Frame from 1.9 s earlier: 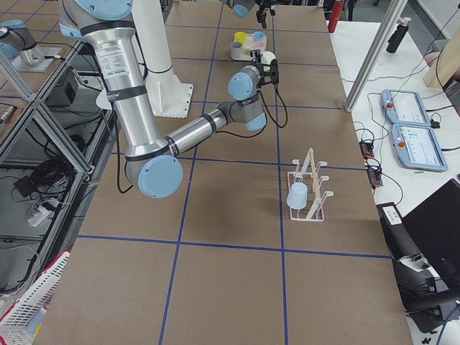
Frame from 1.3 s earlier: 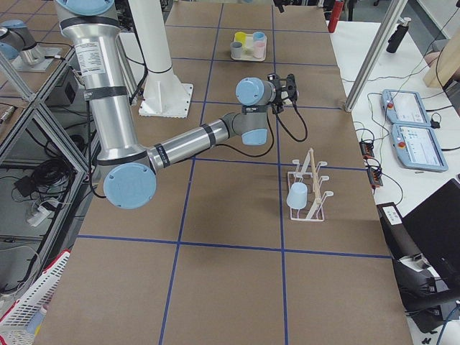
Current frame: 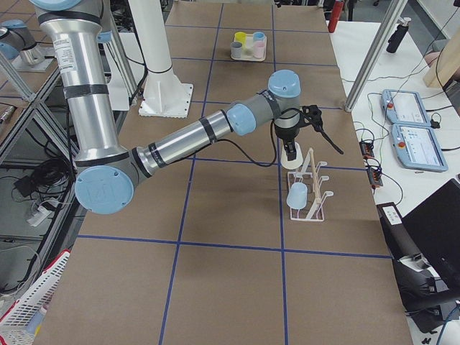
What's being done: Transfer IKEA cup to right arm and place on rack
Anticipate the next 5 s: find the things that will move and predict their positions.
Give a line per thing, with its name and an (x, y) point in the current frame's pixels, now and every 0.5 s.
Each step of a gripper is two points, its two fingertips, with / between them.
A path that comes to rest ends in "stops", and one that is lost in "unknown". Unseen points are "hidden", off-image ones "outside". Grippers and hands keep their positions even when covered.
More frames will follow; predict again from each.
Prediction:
white cup: (291, 156) (295, 162) (298, 167) (299, 170) (298, 171) (298, 172) (298, 175) (297, 176) stops
robot's left gripper: outside/(280, 5) outside/(277, 6) outside/(277, 6) outside/(277, 6) outside/(277, 6) outside/(277, 6) (278, 0)/(277, 6) (278, 0)/(276, 6) (276, 1)/(274, 7) (268, 3)/(267, 10) (262, 11)/(261, 18)
robot's right gripper: (287, 144)/(291, 158) (294, 153)/(298, 168) (296, 156)/(300, 170) (297, 156)/(301, 170) (297, 158)/(301, 172) (296, 161)/(300, 175) (296, 164)/(300, 178) (296, 160)/(302, 179) (300, 156)/(306, 176) (299, 152)/(305, 172) (297, 153)/(303, 173)

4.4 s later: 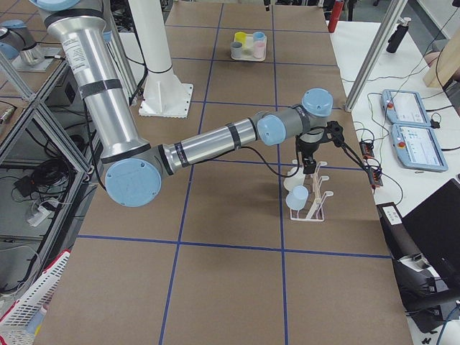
light blue cup: (259, 39) (259, 39) (259, 39) (259, 39) (259, 39) (258, 39) (257, 40) (258, 37) (262, 30) (266, 23) (264, 29)
robot's left gripper: (268, 3)/(267, 9) (262, 9)/(262, 16) (257, 21)/(257, 28) (258, 25)/(258, 32) (258, 27)/(258, 33) (258, 30)/(257, 34) (256, 33)/(256, 34) (255, 29)/(255, 29) (259, 17)/(259, 17) (264, 10)/(264, 10) (261, 26)/(261, 26)
robot's right gripper: (299, 152)/(305, 172) (297, 153)/(303, 173) (294, 154)/(300, 174) (293, 154)/(299, 174) (293, 153)/(299, 173) (292, 151)/(298, 171) (290, 149)/(296, 168) (290, 148)/(296, 168) (291, 144)/(296, 164) (285, 120)/(289, 139) (280, 93)/(281, 113)

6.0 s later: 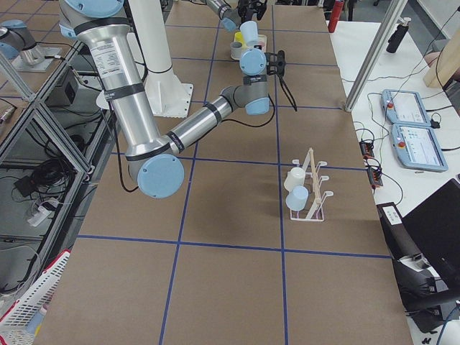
light blue cup: (249, 32) (245, 25) (241, 22) (236, 19) (233, 17) (233, 17) (232, 17) (234, 18) (238, 22) (242, 26) (263, 54)
robot's left gripper: (245, 32)/(245, 31) (241, 27)/(241, 27) (231, 24)/(231, 24) (229, 20)/(229, 20) (228, 21)/(228, 20) (227, 20)/(228, 20) (228, 21)/(228, 20) (227, 23)/(228, 21) (224, 24)/(233, 14) (238, 23)/(249, 8) (257, 26)/(263, 14)
robot's right gripper: (257, 50)/(256, 72) (244, 28)/(243, 50) (240, 21)/(240, 42) (237, 18)/(237, 39) (235, 14)/(235, 34) (235, 13)/(235, 34) (235, 14)/(234, 32) (235, 14)/(234, 29) (235, 15)/(235, 29) (242, 21)/(242, 36) (262, 49)/(262, 64)

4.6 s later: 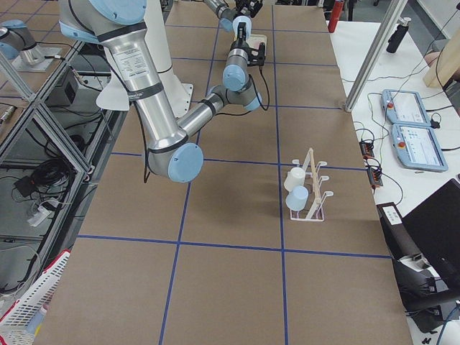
light blue cup: (242, 27) (267, 58) (282, 81) (298, 103) (293, 120) (283, 136) (286, 145) (291, 150) (296, 153) (299, 156) (297, 160)
robot's left gripper: (241, 24)/(252, 8) (261, 24)/(267, 14) (276, 10)/(280, 5) (280, 6)/(284, 4) (281, 3)/(284, 4) (279, 1)/(281, 4) stops
robot's right gripper: (245, 26)/(245, 40) (266, 54)/(266, 69) (289, 74)/(289, 90) (300, 90)/(299, 107) (291, 110)/(292, 124) (283, 129)/(285, 142) (288, 136)/(290, 149) (293, 139)/(295, 152) (298, 143)/(301, 156) (300, 149)/(303, 161) (299, 152)/(302, 165)

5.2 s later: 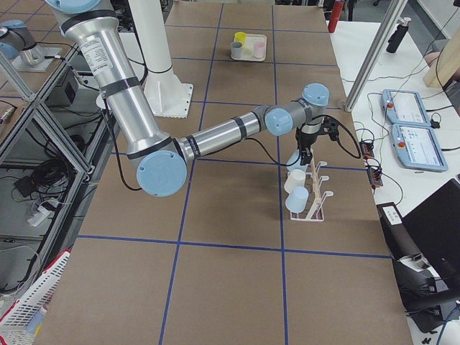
yellow cup: (240, 39) (240, 39) (240, 39) (240, 39) (240, 39) (240, 39) (240, 39) (243, 38) (251, 33) (260, 29) (260, 26)
robot's left gripper: (277, 0)/(279, 3) (273, 2)/(276, 5) (253, 12)/(255, 17) (240, 17)/(241, 23) (238, 24)/(239, 30) (239, 29)/(239, 34) (239, 33)/(239, 34) (239, 31)/(239, 32) (245, 20)/(245, 20) (258, 19)/(258, 19) (258, 31)/(258, 31)
robot's right gripper: (299, 151)/(302, 165) (300, 143)/(305, 161) (301, 137)/(305, 156) (300, 136)/(305, 155) (300, 136)/(304, 155) (298, 135)/(302, 154) (297, 133)/(301, 152) (296, 132)/(300, 151) (295, 124)/(298, 143) (278, 99)/(279, 118) (270, 72)/(268, 93)

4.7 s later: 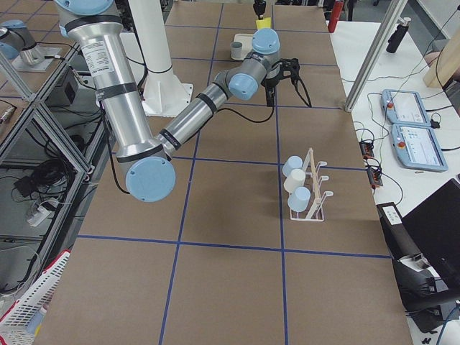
yellow cup: (264, 27) (257, 26) (249, 25) (242, 24) (239, 22) (236, 20) (237, 21) (238, 21) (238, 22) (245, 30) (255, 41)
robot's left gripper: (261, 22)/(261, 22) (256, 35)/(256, 35) (244, 33)/(244, 32) (237, 26)/(238, 26) (232, 24)/(232, 23) (231, 24)/(231, 24) (232, 25)/(232, 25) (233, 26)/(233, 25) (231, 29)/(235, 24) (232, 30)/(244, 15) (253, 34)/(263, 21)
robot's right gripper: (272, 86)/(272, 106) (269, 65)/(266, 87) (260, 48)/(258, 70) (248, 28)/(245, 49) (242, 18)/(240, 39) (240, 18)/(238, 38) (240, 17)/(238, 38) (240, 17)/(238, 36) (239, 18)/(238, 33) (240, 19)/(239, 34) (251, 31)/(249, 46)

